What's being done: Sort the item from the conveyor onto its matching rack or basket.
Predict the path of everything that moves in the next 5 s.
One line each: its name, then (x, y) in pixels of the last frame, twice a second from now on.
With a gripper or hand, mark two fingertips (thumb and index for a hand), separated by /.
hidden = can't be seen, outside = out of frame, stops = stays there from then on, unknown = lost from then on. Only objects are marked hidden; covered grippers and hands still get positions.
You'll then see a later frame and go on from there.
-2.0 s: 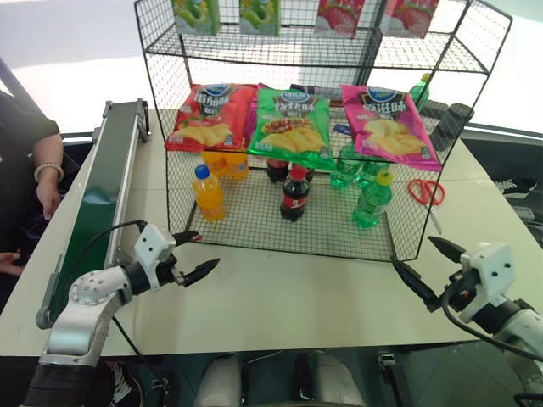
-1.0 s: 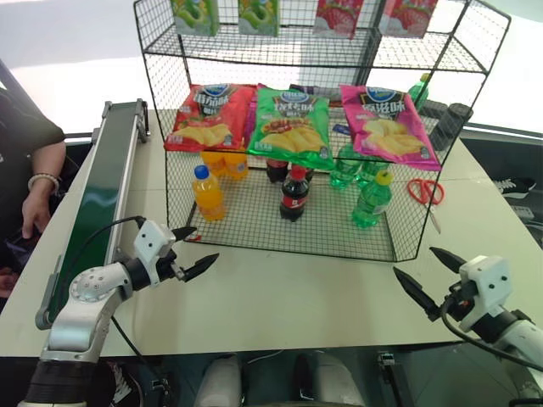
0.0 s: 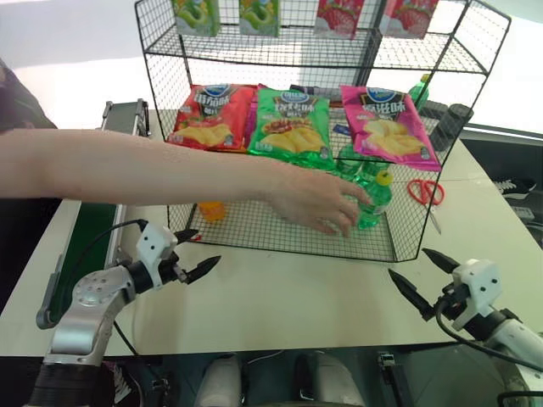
green soda bottle with yellow cap: (372, 200) (371, 201) (357, 211) (285, 196) (204, 148) (122, 101) (106, 97) (102, 105) (99, 116) (96, 128) (90, 142)
left gripper: (199, 231)/(221, 256) (199, 230)/(222, 254) (200, 227)/(224, 252) (181, 225)/(207, 245) (147, 224)/(178, 236) (114, 222)/(148, 227) (57, 227)/(98, 218) stops
right gripper: (388, 268)/(422, 248) (382, 260)/(416, 239) (378, 255)/(412, 236) (365, 249)/(396, 227) (345, 243)/(373, 219) (326, 238)/(350, 211) (284, 261)/(304, 228) (272, 270)/(292, 237) (267, 269)/(287, 235) (257, 272)/(277, 236) (254, 266)/(274, 228)
hand (with bracelet) on the left: outside outside outside outside outside (22, 235)/(31, 241) (20, 230)/(28, 237) (10, 224)/(18, 235) (2, 216)/(6, 230) (1, 216)/(1, 227) (2, 220)/(1, 231)
hand on the right: (358, 190)/(372, 203) (378, 182)/(393, 182) (371, 184)/(386, 182) (296, 161)/(312, 157) (201, 119)/(215, 116) (106, 76)/(119, 74) (90, 63)/(103, 53) outside outside outside outside

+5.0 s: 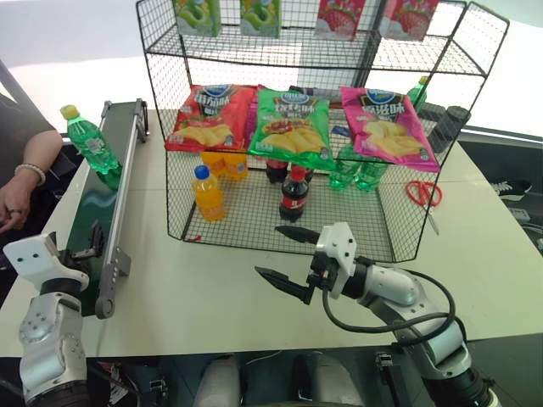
green soda bottle with yellow cap: (90, 142) (86, 156) (80, 172) (72, 192) (63, 213) (59, 221) (128, 189) (266, 221) (292, 232) (299, 231) (357, 220)
left gripper: (55, 231)/(97, 220) (59, 235)/(101, 224) (57, 236)/(100, 225) (56, 235)/(98, 224) (55, 233)/(96, 223) (57, 229)/(93, 219) (122, 201)/(163, 199) (263, 220)/(285, 246) (289, 229)/(302, 263) (293, 226)/(308, 265) (270, 220)/(286, 254)
right gripper: (254, 266)/(274, 228) (255, 265)/(274, 227) (255, 265)/(275, 228) (255, 266)/(275, 228) (255, 266)/(273, 228) (256, 267)/(275, 229) (268, 261)/(287, 224) (271, 255)/(289, 218) (273, 250)/(296, 215) (278, 243)/(302, 217) (338, 222)/(370, 215)

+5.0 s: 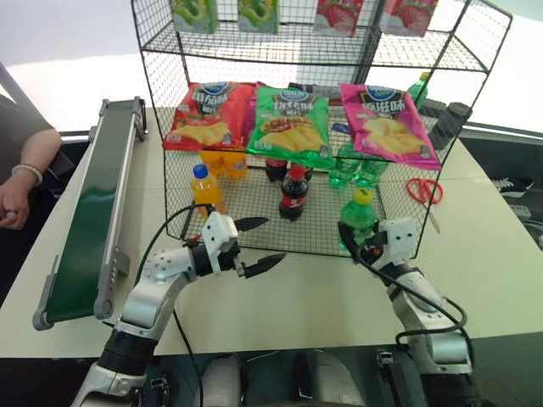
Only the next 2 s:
green soda bottle with yellow cap: (357, 220) (365, 206) stops
left gripper: (270, 220)/(286, 254) (275, 219)/(293, 255) (276, 222)/(293, 260) (265, 225)/(283, 262) (249, 228)/(266, 262)
right gripper: (338, 222)/(370, 215) (349, 206)/(382, 206) (349, 205)/(385, 204) (358, 221)/(394, 213) (361, 238)/(399, 223)

